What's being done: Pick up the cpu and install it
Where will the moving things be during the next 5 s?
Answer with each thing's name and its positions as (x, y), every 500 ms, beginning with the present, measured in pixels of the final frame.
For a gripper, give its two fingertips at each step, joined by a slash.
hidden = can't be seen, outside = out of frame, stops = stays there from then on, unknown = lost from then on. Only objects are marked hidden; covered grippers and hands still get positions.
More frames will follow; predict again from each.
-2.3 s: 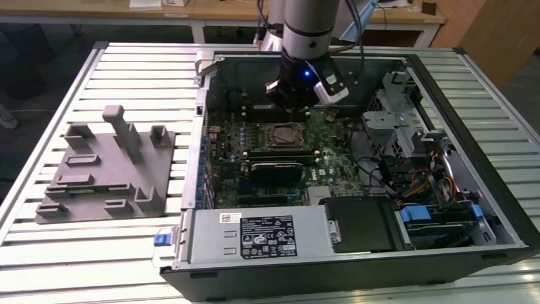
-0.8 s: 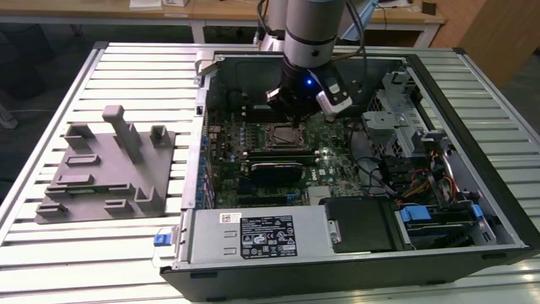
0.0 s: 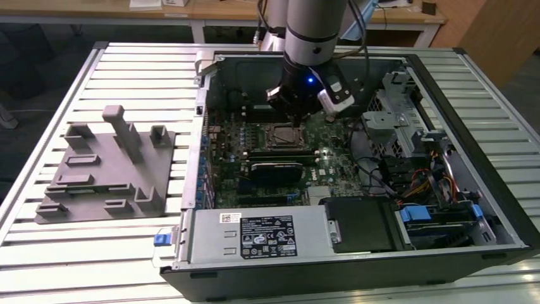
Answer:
gripper: (295, 128)/(295, 128) (295, 124)/(295, 124) (296, 124)/(296, 124) (296, 127)/(296, 127) (297, 131)/(296, 131) (295, 133)/(294, 133) (294, 137)/(294, 137) (290, 140)/(290, 140) (288, 142)/(288, 142) (284, 143)/(284, 143) (277, 144)/(277, 144)

